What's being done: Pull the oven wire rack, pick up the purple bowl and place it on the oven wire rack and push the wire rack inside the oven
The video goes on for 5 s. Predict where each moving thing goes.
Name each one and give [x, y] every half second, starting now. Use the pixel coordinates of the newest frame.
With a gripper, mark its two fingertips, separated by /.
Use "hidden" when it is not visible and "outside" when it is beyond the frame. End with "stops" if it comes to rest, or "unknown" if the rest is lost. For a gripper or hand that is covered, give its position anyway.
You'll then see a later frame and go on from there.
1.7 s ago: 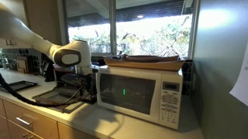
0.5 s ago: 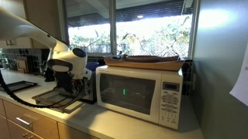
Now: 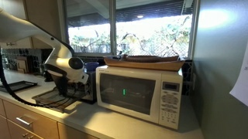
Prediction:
gripper: [73, 89]/[69, 80] [74, 89]/[69, 79] [73, 88]/[69, 78] [74, 89]/[70, 79] [75, 89]/[72, 79] [75, 86]/[73, 78] [75, 85]/[74, 79] [76, 84]/[75, 80] [76, 84]/[75, 82] [77, 84]/[77, 83] [76, 85]/[76, 84]

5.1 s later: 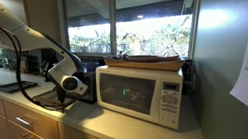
gripper: [76, 85]/[75, 84] [73, 87]/[73, 86] [71, 88]/[71, 87] [70, 88]/[70, 87] [70, 88]/[70, 87] [70, 88]/[68, 81] [71, 87]/[68, 77] [70, 81]/[65, 72] [68, 74]/[62, 66] [67, 68]/[60, 62] [65, 63]/[57, 60]

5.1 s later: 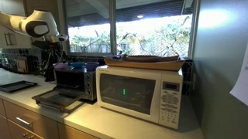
light purple bowl: [60, 66] [60, 66] [60, 66] [60, 66] [58, 66] [55, 66] [52, 66] [56, 71] [61, 78] [66, 80] [69, 80]
gripper: [65, 63]/[57, 60] [64, 64]/[57, 61] [66, 65]/[59, 61] [67, 66]/[62, 65] [65, 66]/[65, 66] [64, 63]/[64, 63] [60, 65]/[59, 65] [60, 75]/[60, 75] [65, 80]/[64, 80] [68, 81]/[68, 81] [71, 81]/[71, 81]

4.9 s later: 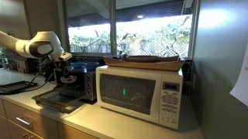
gripper: [70, 81]/[70, 81] [72, 83]/[72, 82] [73, 83]/[73, 82] [72, 83]/[72, 78] [70, 81]/[66, 77] [68, 81]/[62, 77] [67, 82]/[61, 79] [67, 86]/[59, 83] [69, 88]/[60, 85] [70, 88]/[61, 85] [71, 89]/[62, 86]

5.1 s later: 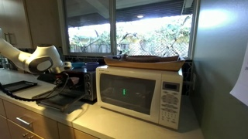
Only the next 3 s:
gripper: [71, 89]/[62, 87] [73, 88]/[64, 86] [74, 87]/[65, 85] [74, 86]/[65, 84] [70, 84]/[59, 83] [63, 77]/[51, 74] [58, 66]/[46, 64]

